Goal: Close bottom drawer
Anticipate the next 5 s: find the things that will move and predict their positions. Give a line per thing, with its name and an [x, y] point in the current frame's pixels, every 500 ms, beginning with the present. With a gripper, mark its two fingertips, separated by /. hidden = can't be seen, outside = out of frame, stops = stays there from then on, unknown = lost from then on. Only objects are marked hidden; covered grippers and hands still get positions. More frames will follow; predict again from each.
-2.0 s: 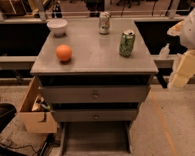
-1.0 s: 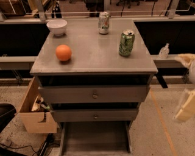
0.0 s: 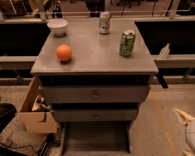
robot gripper: [172, 110]/[182, 150] [170, 111]/[179, 151] [163, 121]/[170, 155] [155, 132]/[162, 155] [146, 143]/[154, 155] [139, 151]/[148, 155] [136, 153]/[145, 155] outside outside outside outside

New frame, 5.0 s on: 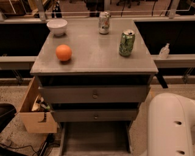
gray bottom drawer: [96, 141] [96, 141] [96, 141] [96, 141] [96, 141] [96, 140] [95, 137] [96, 135] [96, 133] [96, 132] [95, 129]
robot gripper: outside outside outside outside outside [108, 155]/[108, 155] [104, 154]/[105, 155] [103, 152]/[103, 155] [100, 149]/[100, 153] [99, 146]/[99, 150] [98, 141]/[98, 145]

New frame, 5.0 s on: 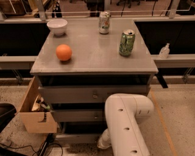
gray bottom drawer: [95, 129] [95, 127] [95, 127] [95, 127] [95, 127] [95, 127] [95, 127] [95, 126] [95, 125] stops
robot gripper: [98, 141]/[98, 145] [97, 137]/[97, 143] [97, 136]/[97, 141] [97, 136]/[97, 141] [97, 136]/[97, 141] [97, 136]/[97, 141] [97, 136]/[97, 142] [97, 133]/[97, 150] [97, 133]/[98, 155] [96, 133]/[97, 150] [96, 136]/[96, 144]

